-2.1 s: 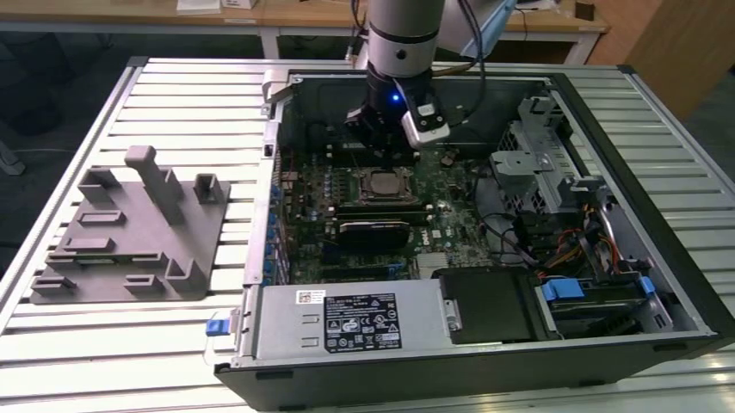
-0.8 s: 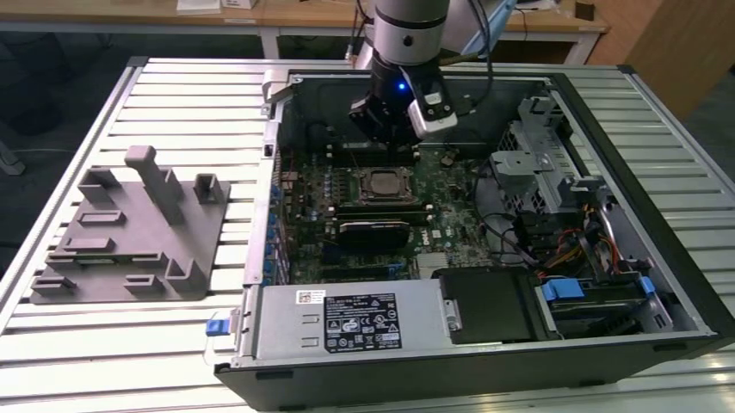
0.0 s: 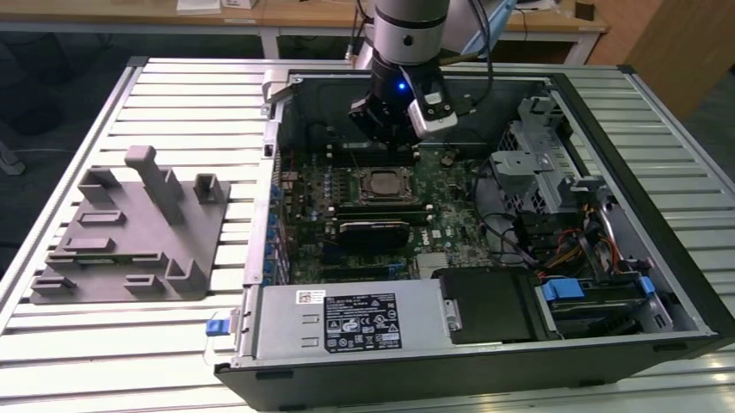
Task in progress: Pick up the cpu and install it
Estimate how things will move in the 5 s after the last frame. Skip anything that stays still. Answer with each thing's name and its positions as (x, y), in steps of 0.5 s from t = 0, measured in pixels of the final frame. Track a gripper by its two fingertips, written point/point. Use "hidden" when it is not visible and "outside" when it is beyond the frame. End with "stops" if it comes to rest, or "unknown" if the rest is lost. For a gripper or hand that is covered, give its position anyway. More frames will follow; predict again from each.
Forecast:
metal CPU socket lever: (379, 157) (378, 157) (377, 156) (370, 154) (361, 153) (355, 153) stops
gripper: (390, 159)/(390, 159) (390, 159)/(390, 159) (388, 159)/(388, 159) (378, 159)/(378, 159) (364, 159)/(364, 159) (352, 159)/(352, 159) (344, 159)/(343, 159) (341, 158)/(341, 158) (339, 153)/(339, 153) (337, 151)/(337, 151) (336, 148)/(335, 148)

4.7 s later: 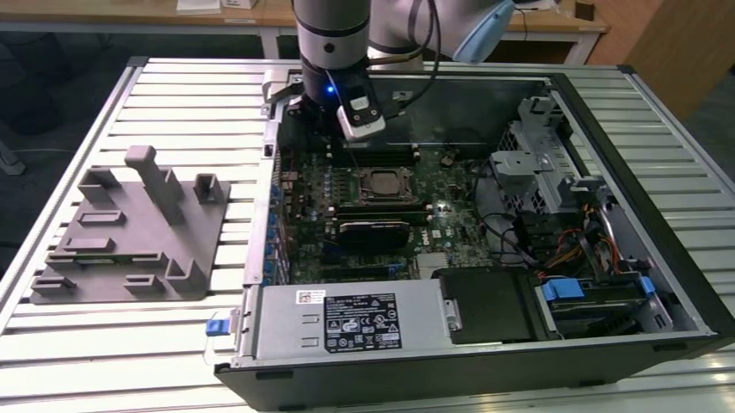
metal CPU socket lever: (350, 155) (351, 154) (352, 154) (358, 153) (365, 153) (372, 155) (379, 161) stops
gripper: (337, 150)/(336, 149) (336, 146)/(335, 146) (336, 144)/(336, 144) (342, 144)/(342, 144) (353, 144)/(353, 144) (364, 143)/(363, 143) (365, 144)/(365, 144) (367, 144)/(366, 144) (370, 146)/(369, 146) (372, 148)/(372, 148) (376, 149)/(376, 149)

